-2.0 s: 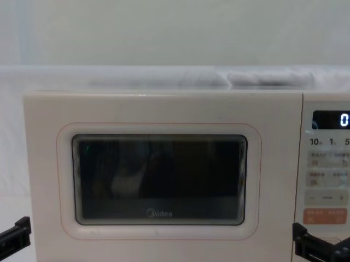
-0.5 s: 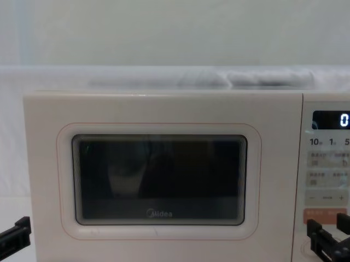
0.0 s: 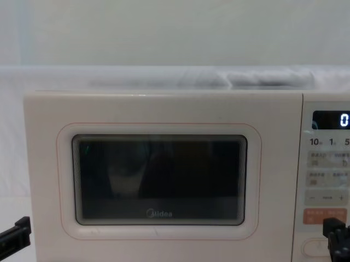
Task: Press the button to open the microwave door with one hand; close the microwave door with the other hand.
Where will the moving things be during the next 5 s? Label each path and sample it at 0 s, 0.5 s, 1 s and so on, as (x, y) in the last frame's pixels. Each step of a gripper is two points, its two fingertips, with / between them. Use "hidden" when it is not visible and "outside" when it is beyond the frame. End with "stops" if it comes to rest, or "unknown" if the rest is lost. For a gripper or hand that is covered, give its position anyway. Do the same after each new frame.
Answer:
white microwave door with window: (162, 181) (162, 181) (162, 181) (162, 181) (162, 181) (162, 181) (162, 181) (162, 181) (161, 181) (148, 197) (92, 201)
right gripper: (327, 225)/(333, 224) (328, 231)/(334, 230) (329, 236)/(335, 235) (330, 241)/(336, 240) (319, 246)/(324, 245) (315, 247)/(320, 246) (316, 247)/(322, 246) (319, 247)/(324, 246) (314, 246)/(320, 244) (309, 246)/(315, 244) (311, 247)/(316, 245)

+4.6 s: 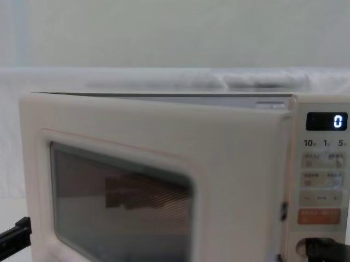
white microwave door with window: (145, 201) (79, 201) (22, 201) stops
right gripper: (308, 246)/(314, 245) (311, 247)/(317, 246) (314, 248)/(320, 246) (317, 246)/(322, 245) outside outside outside outside outside outside outside

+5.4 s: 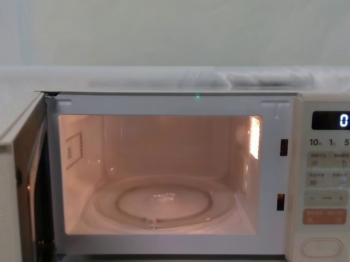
white microwave door with window: (22, 201) (22, 201) (22, 201) (22, 201) (22, 201) (22, 201) (22, 201) (22, 201) (33, 202) (60, 206) (110, 205)
left gripper: outside outside outside outside outside outside outside outside outside (27, 161)/(23, 157) (67, 141)/(62, 137)

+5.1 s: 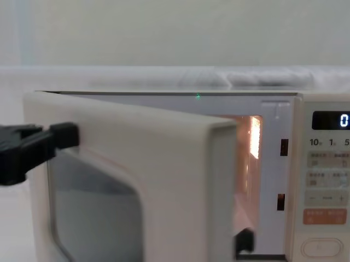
white microwave door with window: (121, 205) (159, 196) (167, 192) (168, 191) (168, 189) (167, 187) (166, 184) (165, 183) (163, 183) stops
left gripper: (77, 135)/(72, 132) (119, 129)/(113, 126) (147, 126)/(141, 124) (176, 126)/(169, 123) (195, 120)/(188, 117) (198, 114)/(191, 112) (201, 109)/(194, 107) (200, 106)/(193, 105) (197, 105)/(190, 104) stops

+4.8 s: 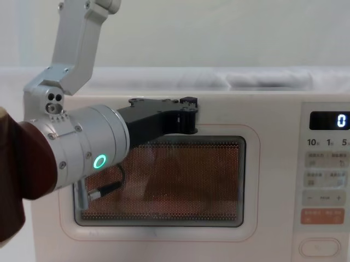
left gripper: (195, 104)/(189, 103) (196, 106)/(190, 105) (239, 108)/(232, 106) (172, 142)/(165, 140) (104, 165)/(97, 163) (33, 169)/(26, 168) outside outside (5, 222)/(0, 219) (8, 222)/(0, 220) (12, 223)/(0, 220)

